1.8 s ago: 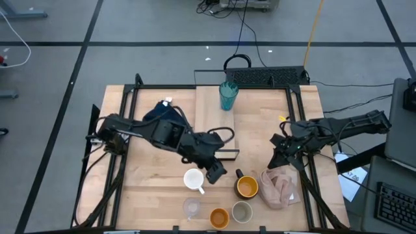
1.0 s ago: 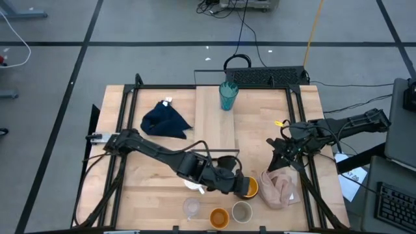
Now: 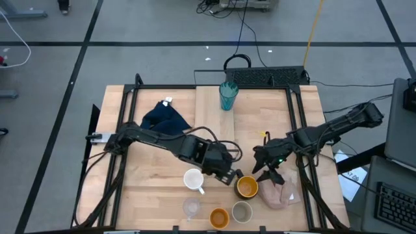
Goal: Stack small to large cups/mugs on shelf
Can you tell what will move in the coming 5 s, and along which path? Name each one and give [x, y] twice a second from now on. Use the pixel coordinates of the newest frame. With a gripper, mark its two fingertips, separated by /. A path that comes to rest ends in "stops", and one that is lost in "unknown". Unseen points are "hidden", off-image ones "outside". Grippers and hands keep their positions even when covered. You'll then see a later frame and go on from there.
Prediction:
black mug with yellow interior: [246, 186] [246, 186] [246, 186] [246, 186] [246, 186] [248, 189] [252, 192] [252, 189] [253, 187] [254, 183] [257, 184]
robot's left gripper: [218, 169]/[223, 173] [206, 157]/[211, 162] [191, 140]/[195, 146] [187, 132]/[192, 138] [187, 133]/[191, 139] [187, 133]/[191, 139] [187, 133]/[191, 139] [187, 132]/[191, 139] [187, 132]/[191, 139] [191, 137]/[195, 143] [215, 149]/[218, 154]
robot's right gripper: [256, 181]/[253, 174] [249, 177]/[247, 169] [251, 179]/[251, 171] [253, 185]/[252, 177] [252, 183]/[252, 175] [252, 183]/[252, 178] [254, 178]/[254, 178] [254, 177]/[254, 177] [258, 171]/[258, 171] [259, 168]/[259, 168] [257, 168]/[257, 168]

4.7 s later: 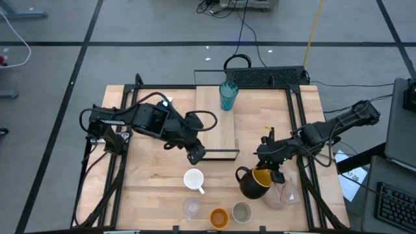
black mug with yellow interior: [255, 182] [259, 185] [262, 187] [265, 189] [265, 189] [265, 190] [265, 192] [266, 195] [266, 196] [266, 192] [261, 191]
robot's left gripper: [199, 142]/[204, 147] [222, 153]/[225, 157] [237, 166]/[240, 170] [241, 172]/[244, 175] [242, 170]/[245, 173] [242, 172]/[247, 178] [247, 180]/[253, 187] [246, 181]/[252, 187] [250, 183]/[251, 185] [250, 181]/[251, 183] [249, 176]/[250, 179]
robot's right gripper: [257, 169]/[257, 169] [258, 166]/[258, 166] [262, 168]/[262, 168] [264, 172]/[264, 172] [264, 172]/[264, 172] [264, 172]/[264, 172] [262, 178]/[262, 178] [263, 179]/[263, 179] [263, 179]/[263, 179] [264, 178]/[263, 177] [266, 173]/[265, 172]

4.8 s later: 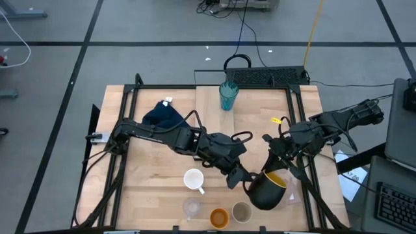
black mug with yellow interior: [266, 190] [255, 192] [251, 167] [236, 144] [222, 121] [207, 98] [201, 99] [194, 96] [196, 101] [201, 103] [204, 103]
robot's left gripper: [249, 178]/[250, 180] [244, 178]/[245, 181] [240, 158]/[242, 161] [213, 114]/[215, 117] [198, 104]/[201, 106] [194, 95]/[195, 98] [188, 98]/[188, 100] [183, 92]/[183, 94] [188, 97]/[188, 99] [192, 98]/[192, 100] [194, 101]/[195, 103]
robot's right gripper: [265, 175]/[265, 174] [268, 171]/[265, 166] [272, 157]/[268, 151] [279, 152]/[276, 146] [278, 147]/[276, 141] [272, 146]/[270, 141] [266, 136]/[266, 130] [260, 132]/[261, 128] [256, 130]/[257, 126] stops

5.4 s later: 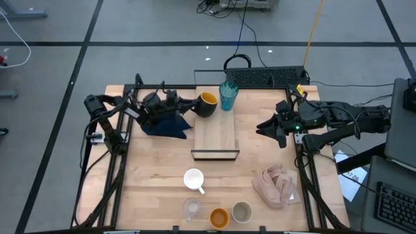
robot's left gripper: [196, 104]/[196, 106] [196, 106]/[197, 108] [197, 111]/[197, 112] [197, 110]/[197, 111] [197, 113]/[198, 115] [199, 111]/[199, 113] [200, 111]/[201, 114] [199, 111]/[201, 115] [199, 112]/[201, 116] [195, 111]/[197, 115] [189, 114]/[190, 118]

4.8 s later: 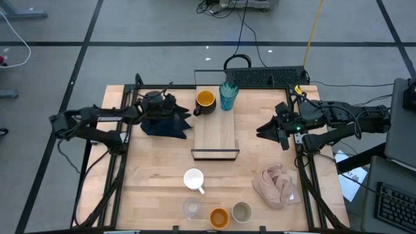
robot's left gripper: [189, 111]/[191, 116] [182, 121]/[181, 125] [180, 147]/[179, 150] [183, 167]/[184, 169] [181, 175]/[181, 179] [179, 182]/[179, 187] [186, 179]/[184, 185] [188, 180]/[186, 183] [186, 183]/[184, 186] [187, 182]/[185, 186] [190, 177]/[188, 180]
robot's right gripper: [256, 135]/[257, 131] [256, 136]/[256, 131] [249, 149]/[249, 145] [249, 155]/[247, 151] [255, 164]/[253, 160] [256, 167]/[255, 163] [256, 167]/[255, 163] [256, 167]/[255, 163] [256, 167]/[255, 163] [257, 168]/[256, 164] [258, 171]/[257, 167]

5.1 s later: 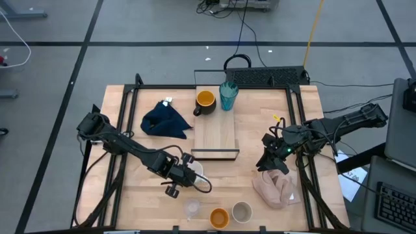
white mug: [194, 172] [195, 169] [211, 171] [227, 172] [229, 170] [225, 171] [222, 172] stops
robot's left gripper: [190, 177]/[189, 179] [190, 177]/[190, 178] [203, 184]/[203, 185] [223, 176]/[223, 176] [226, 172]/[226, 172] [222, 173]/[222, 173] [219, 175]/[219, 175] stops
robot's right gripper: [258, 170]/[257, 167] [258, 170]/[257, 167] [254, 167]/[252, 164] [259, 162]/[254, 158] [252, 162]/[246, 154] [245, 161]/[240, 153] [238, 164]/[233, 157] [237, 164]/[232, 158] [234, 166]/[230, 161] [233, 165]/[232, 164] [233, 165]/[232, 164]

